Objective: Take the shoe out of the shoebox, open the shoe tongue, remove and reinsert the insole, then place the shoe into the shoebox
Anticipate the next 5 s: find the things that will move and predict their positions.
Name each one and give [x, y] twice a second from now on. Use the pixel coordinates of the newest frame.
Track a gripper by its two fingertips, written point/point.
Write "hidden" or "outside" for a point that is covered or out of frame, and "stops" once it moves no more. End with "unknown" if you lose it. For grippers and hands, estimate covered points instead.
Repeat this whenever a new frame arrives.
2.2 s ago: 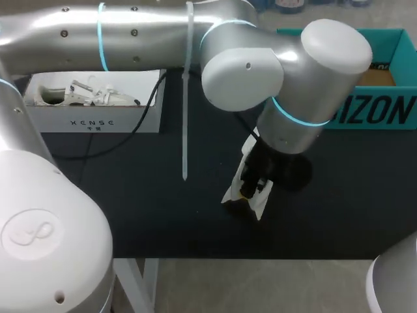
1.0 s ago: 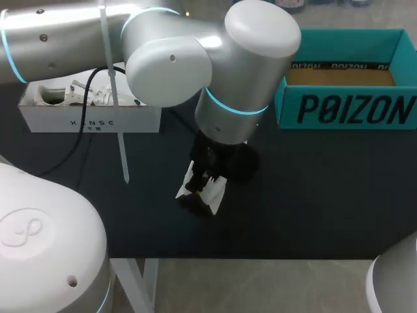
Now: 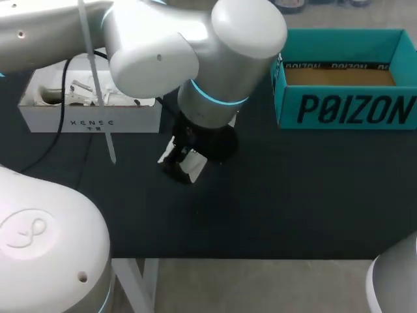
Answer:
white sneaker with black logo: [199, 136] [170, 110] [141, 84] [115, 63] [103, 64] [91, 65] [83, 59] [77, 48] [74, 45] [81, 52] [90, 64]
robot's left gripper: [178, 160]/[177, 162] [105, 118]/[103, 120] [67, 79]/[65, 81] [65, 77]/[62, 79] [62, 76]/[60, 77] [35, 58]/[32, 59] [21, 40]/[18, 40] [20, 30]/[17, 30] [19, 32]/[17, 32] [31, 40]/[29, 40] [41, 52]/[39, 52]

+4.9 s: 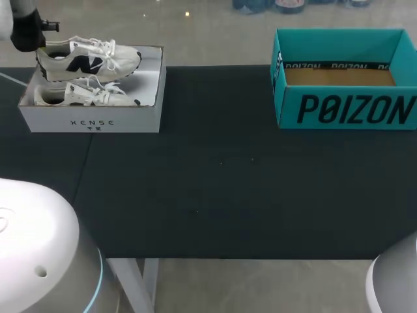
white sneaker with black logo: [89, 61] [93, 72] [94, 77] stops
robot's left gripper: [40, 50]/[38, 50] [48, 60]/[45, 60] [49, 67]/[47, 67] [62, 56]/[41, 57] [60, 55]/[31, 59] [43, 83]/[12, 88] [43, 84]/[13, 89] [53, 88]/[24, 92] [52, 87]/[23, 91] [55, 90]/[26, 94] [50, 91]/[34, 93]

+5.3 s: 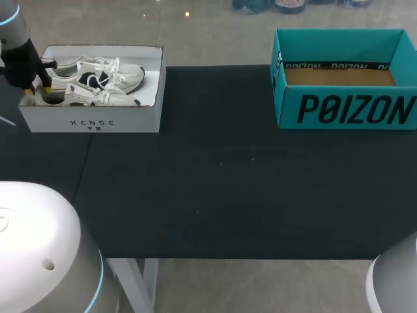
white sneaker with black logo: [87, 102] [88, 101] [85, 94] [84, 59] [89, 38] [131, 52] [182, 85] [233, 134] [252, 161] [257, 178] [257, 181]
robot's left gripper: [48, 93]/[36, 94] [42, 93]/[39, 93] [38, 84]/[36, 84] [33, 48]/[31, 48] [33, 14]/[30, 14] [61, 21]/[58, 22] [132, 68]/[129, 68] [184, 111]/[182, 112] [206, 143]/[204, 143] [212, 157]/[209, 157] [211, 163]/[202, 163]

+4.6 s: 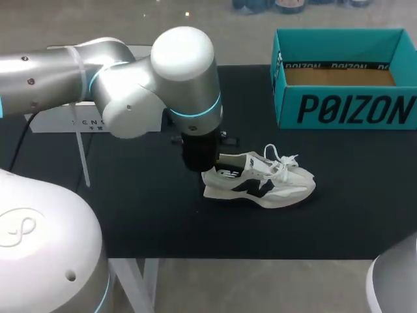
robot's left gripper: [211, 160]/[208, 160] [215, 160]/[201, 160] [211, 141]/[178, 153] [178, 138]/[151, 161] [163, 142]/[137, 168] [163, 143]/[138, 168] [183, 164]/[164, 194] [170, 165]/[157, 194] [166, 173]/[159, 202] [177, 171]/[172, 198] [192, 168]/[188, 195]

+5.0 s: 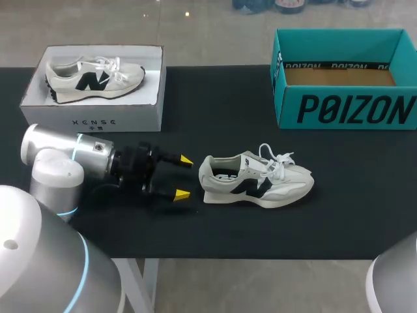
robot's left gripper: [192, 168]/[188, 195] [205, 171]/[201, 197] [211, 174]/[208, 200] stops
robot's right gripper: outside outside outside outside outside outside [400, 102]/outside [313, 140]/[354, 138] [275, 156]/[316, 151] [271, 156]/[313, 149] [253, 172]/[292, 168]

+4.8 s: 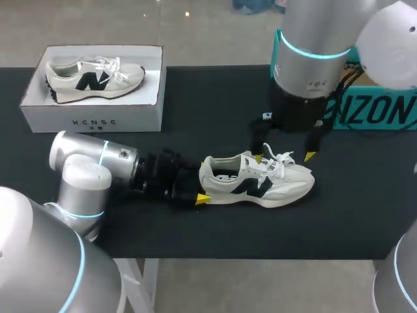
robot's right gripper: [261, 161]/[302, 159] [249, 179]/[286, 174] [239, 175]/[274, 167] [231, 172]/[265, 164] [235, 171]/[267, 164] [251, 166]/[262, 164] [271, 157]/[272, 157] [287, 154]/[288, 154] [273, 151]/[293, 151] [286, 150]/[287, 150] [271, 152]/[294, 149]

